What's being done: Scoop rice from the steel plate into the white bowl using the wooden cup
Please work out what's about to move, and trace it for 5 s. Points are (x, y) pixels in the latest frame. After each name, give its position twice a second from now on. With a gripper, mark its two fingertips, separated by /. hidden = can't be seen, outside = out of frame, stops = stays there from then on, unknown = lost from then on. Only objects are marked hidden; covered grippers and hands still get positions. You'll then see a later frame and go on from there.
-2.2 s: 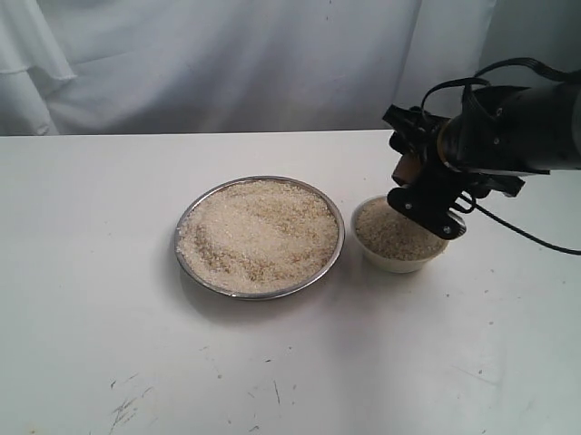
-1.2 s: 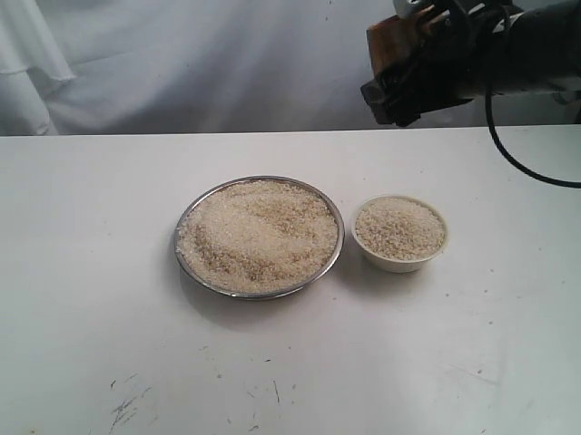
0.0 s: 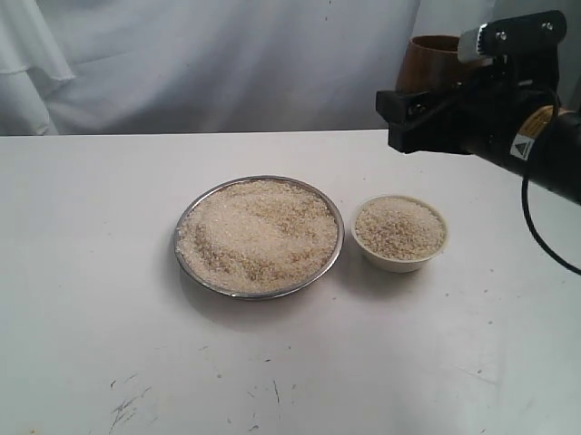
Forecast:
wooden cup: (434, 73) (433, 110) (432, 148) (433, 182) (412, 230) (390, 254) (387, 262) (388, 268) (372, 292) (362, 300) (359, 288)
robot's right gripper: (383, 98)/(442, 82) (359, 156)/(407, 114) (382, 170)/(425, 129) (387, 221)/(414, 173) (380, 276)/(393, 229) (356, 307)/(363, 253) (360, 302)/(371, 252) (357, 314)/(366, 266) (348, 349)/(351, 294) (340, 351)/(346, 297) (336, 339)/(341, 283)

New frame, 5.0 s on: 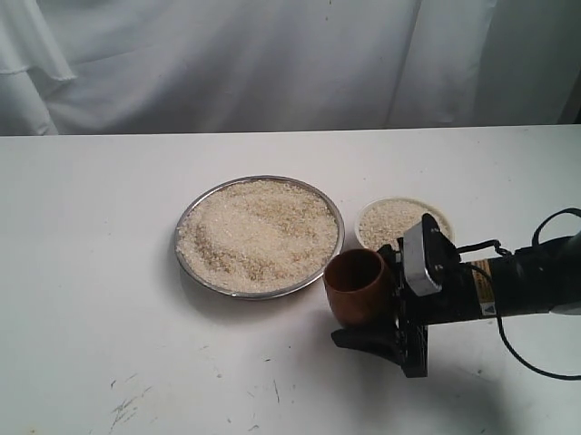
wooden cup: (359, 288) (353, 298) (346, 314) (347, 311) (348, 303) (346, 301) (341, 303) stops
robot's right gripper: (336, 339)/(341, 283) (331, 349)/(334, 291) (329, 367)/(329, 306) (329, 363)/(332, 304) (323, 354)/(328, 296) (319, 328)/(331, 278) (317, 311)/(331, 261) (326, 214)/(342, 175) (447, 76)/(447, 76) (549, 27)/(549, 27) outside

